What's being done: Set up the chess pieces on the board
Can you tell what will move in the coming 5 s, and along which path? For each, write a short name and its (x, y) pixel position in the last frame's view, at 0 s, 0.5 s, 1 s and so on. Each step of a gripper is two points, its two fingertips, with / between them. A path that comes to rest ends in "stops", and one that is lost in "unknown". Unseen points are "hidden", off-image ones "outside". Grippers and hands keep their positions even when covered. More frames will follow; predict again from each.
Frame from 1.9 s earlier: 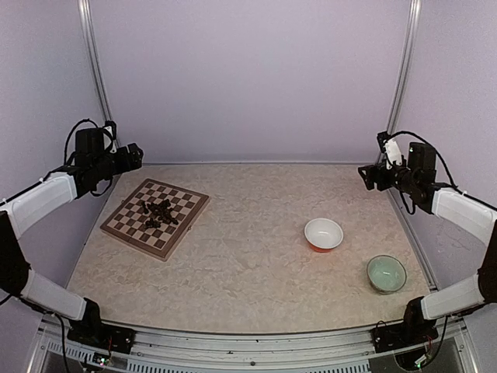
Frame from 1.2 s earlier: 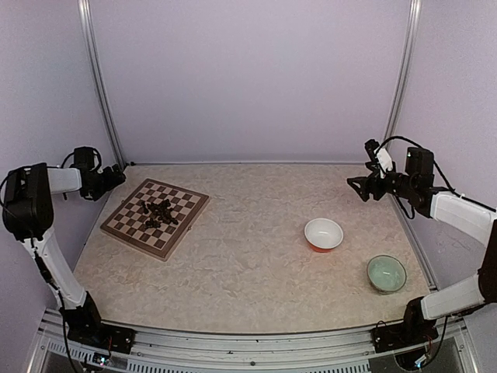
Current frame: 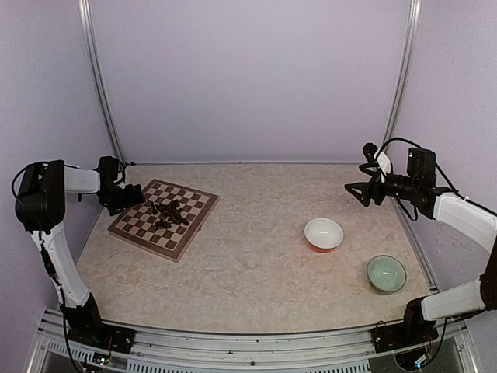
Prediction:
wooden chessboard: (164, 217) (194, 224) (223, 228) (224, 228) (224, 229) (229, 238) (243, 250) (253, 257) stops
tall dark chess piece: (154, 209) (185, 219) (214, 224) (214, 224) (215, 225) (224, 235) (244, 248) (257, 255) stops
dark chess knight: (166, 225) (208, 229) (240, 226) (240, 226) (240, 227) (248, 232) (263, 238) (272, 242) stops
dark chess rook: (161, 224) (202, 231) (238, 230) (238, 230) (239, 231) (250, 235) (268, 240) (277, 243) (279, 245) (279, 245) hidden
dark chess pawn: (176, 204) (203, 206) (223, 207) (223, 207) (223, 208) (225, 216) (233, 230) (239, 238) stops
robot's left gripper: (125, 210)/(146, 201) (150, 236)/(172, 230) (179, 251)/(205, 250) (165, 181)/(191, 175) (184, 199)/(206, 196) (181, 220)/(203, 218) (188, 252)/(212, 253) (201, 275)/(226, 282) (218, 174)/(247, 180) (178, 155)/(206, 151) (176, 153)/(199, 144)
robot's right gripper: (345, 187)/(360, 168) (344, 191)/(357, 173) (343, 193)/(355, 176) (339, 201)/(347, 183) (336, 208)/(343, 190) (335, 212)/(341, 194) (331, 216)/(337, 200) (325, 221)/(329, 205) (302, 220)/(304, 203) (273, 247)/(273, 237) (264, 256)/(263, 245)

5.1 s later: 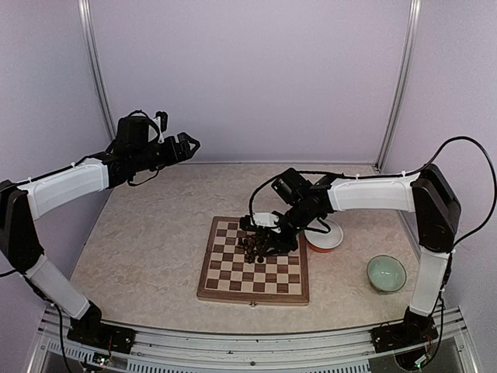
tall dark chess piece: (260, 256) (260, 256) (259, 259) (260, 271) (255, 280) (251, 284) (248, 282) stops
robot's right gripper: (262, 255)/(262, 245) (260, 256)/(260, 251) (258, 257)/(258, 254) (262, 266)/(261, 262) (254, 283)/(253, 279) (251, 282)/(250, 278) (247, 280)/(247, 277) (248, 286)/(245, 274) (260, 245)/(259, 235) (273, 237)/(274, 228) (273, 244)/(274, 237)

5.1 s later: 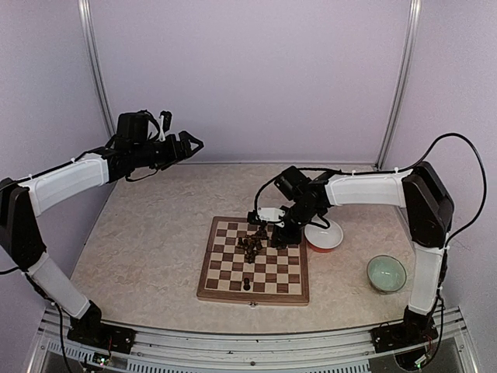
dark chess knight: (274, 242) (270, 242) (280, 261) (289, 279) (292, 280) stops
dark chess rook: (280, 246) (281, 247) (281, 247) (281, 247) (281, 247) (281, 247) (281, 247) (281, 247) (281, 247) (284, 247) (294, 246)
robot's left gripper: (182, 155)/(202, 145) (183, 154)/(202, 145) (184, 156)/(203, 146) (186, 161)/(206, 152) (188, 161)/(207, 151) (190, 162)/(209, 153) (191, 163)/(212, 154) (195, 164)/(216, 157) stops
robot's right gripper: (273, 245)/(274, 238) (271, 242)/(271, 239) (279, 258)/(279, 255) (288, 284)/(287, 281) (292, 279)/(291, 275) (296, 280)/(294, 273) (288, 245)/(288, 228) (280, 246)/(282, 238) (275, 243)/(278, 236) (277, 243)/(278, 240) (286, 237)/(287, 234)

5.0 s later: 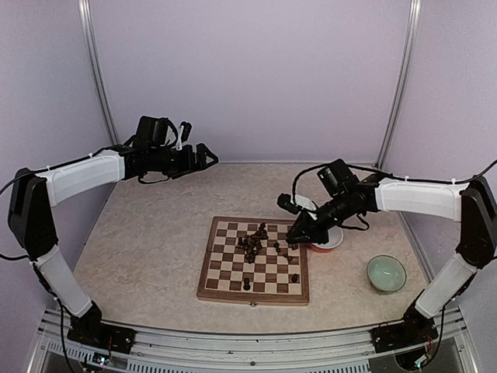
dark chess rook: (294, 246) (287, 263) (274, 266) (272, 266) (271, 270) (270, 270) (270, 270) (270, 270) (270, 270) (267, 269) (266, 268)
robot's left gripper: (195, 168)/(217, 160) (192, 168)/(215, 162) (194, 160)/(217, 156) (185, 161)/(209, 156) (187, 166)/(211, 162) (203, 178)/(230, 180) (245, 229)/(262, 242) (260, 254)/(275, 269) (266, 260)/(275, 270) (265, 265)/(270, 270) (233, 251)/(239, 256)
robot's right gripper: (288, 241)/(289, 237) (281, 260)/(280, 256) (267, 265)/(267, 260) (265, 265)/(265, 260) (266, 269)/(266, 261) (270, 240)/(272, 225) (326, 194)/(333, 182) (326, 197)/(334, 185) (326, 200)/(333, 188) (325, 202)/(332, 190) (324, 204)/(331, 192)

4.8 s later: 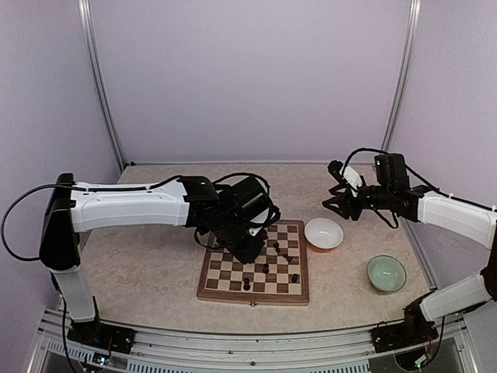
dark chess rook: (266, 268) (266, 268) (266, 268) (266, 269) hidden hidden (210, 278) stops
robot's left gripper: (251, 252)/(256, 257) (242, 249)/(256, 260) (260, 264)/(271, 272) (266, 264)/(272, 269) (262, 264)/(265, 267) (217, 265)/(221, 268) (210, 270)/(214, 272) (210, 274)/(214, 276) (208, 276)/(215, 280) (218, 247)/(232, 254) (233, 238)/(245, 244)
robot's right gripper: (324, 204)/(331, 192) (323, 206)/(330, 194) (324, 205)/(331, 192) (324, 205)/(331, 192) (324, 205)/(331, 193) (323, 208)/(330, 196) (321, 214)/(327, 202) stops

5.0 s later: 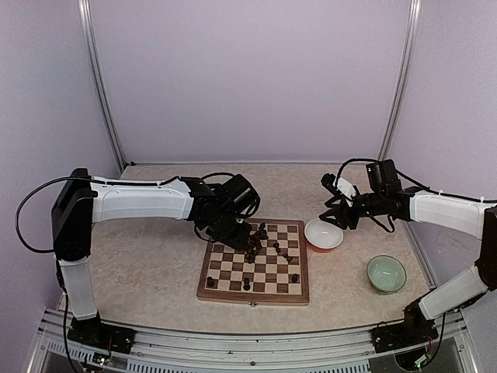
dark chess pawn: hidden (240, 241) (237, 238) (223, 252) (213, 267) (213, 272) stops
robot's left gripper: (233, 238)/(245, 244) (233, 235)/(243, 239) (236, 238)/(240, 240) (219, 233)/(223, 235) (210, 265)/(214, 266) (212, 271)/(216, 273) (210, 270)/(218, 275) (230, 231)/(244, 237) (242, 237)/(253, 242) (244, 238)/(249, 240) (242, 233)/(245, 235)

